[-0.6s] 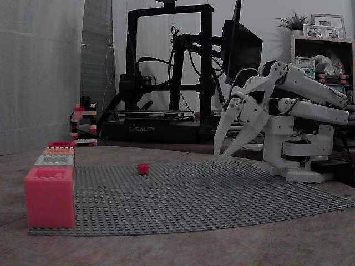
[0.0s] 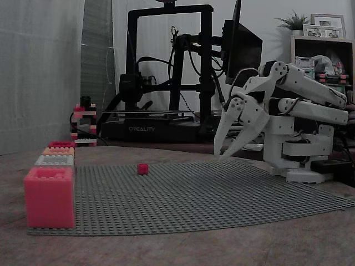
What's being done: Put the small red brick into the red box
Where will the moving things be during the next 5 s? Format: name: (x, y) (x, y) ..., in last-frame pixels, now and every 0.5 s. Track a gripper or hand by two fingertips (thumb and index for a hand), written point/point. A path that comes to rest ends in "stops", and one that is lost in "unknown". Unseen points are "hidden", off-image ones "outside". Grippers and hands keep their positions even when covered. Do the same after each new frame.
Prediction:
small red brick: (143, 169) (143, 169) (143, 169) (143, 169) (143, 169) (142, 169) (131, 160) (94, 131) hidden hidden hidden
human hand: outside outside (333, 81)/(329, 83) (329, 80)/(324, 83) (326, 80)/(322, 83) (324, 80)/(320, 83) (323, 81)/(318, 83) (320, 81)/(314, 84) (318, 81)/(313, 85) (317, 82)/(312, 85) outside
gripper: (219, 159)/(219, 159) (200, 155)/(200, 155) (164, 145)/(154, 140) (151, 166)/(142, 161) (143, 173)/(135, 168) (141, 174)/(137, 171) (136, 169)/(134, 167) (85, 133)/(83, 131) (66, 137)/(64, 134) (62, 140)/(55, 131) (79, 117)/(79, 117)

